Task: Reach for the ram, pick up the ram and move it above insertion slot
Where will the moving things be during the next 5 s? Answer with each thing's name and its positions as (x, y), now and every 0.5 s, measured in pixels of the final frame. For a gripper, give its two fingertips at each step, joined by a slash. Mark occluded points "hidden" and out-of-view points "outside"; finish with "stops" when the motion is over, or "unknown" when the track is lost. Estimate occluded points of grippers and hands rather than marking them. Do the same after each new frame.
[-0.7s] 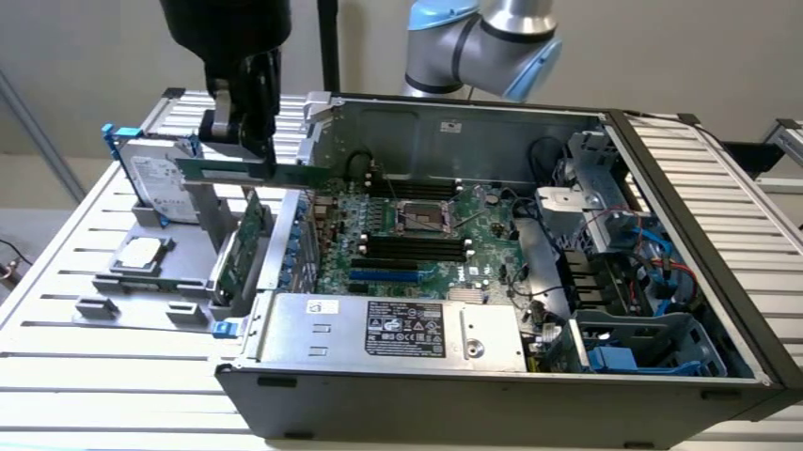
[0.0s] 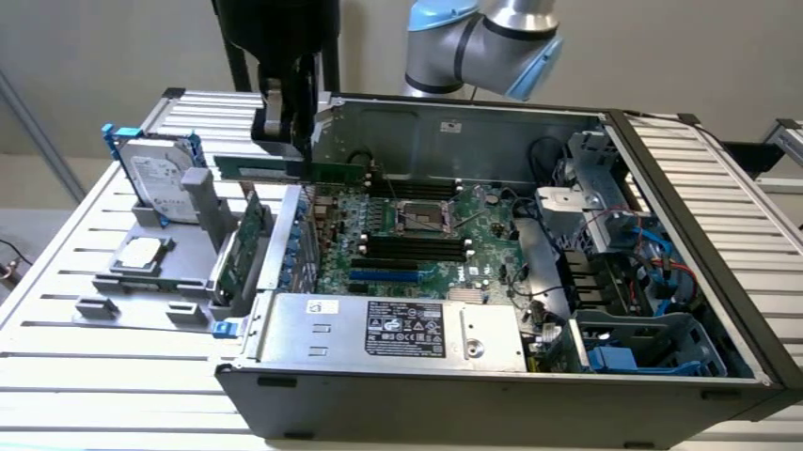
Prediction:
green RAM stick: (289, 170) (308, 165) (327, 160) (346, 155) (364, 151) (383, 148) (397, 150) (406, 151) (411, 151) (417, 150) (423, 151)
gripper: (304, 170)/(303, 172) (323, 165)/(323, 167) (341, 159)/(341, 162) (358, 154)/(358, 156) (375, 149)/(375, 151) (395, 147)/(395, 149) (410, 149)/(410, 151) (417, 152)/(418, 154) (422, 149)/(422, 152) (428, 150)/(428, 152) (433, 151)/(433, 153)

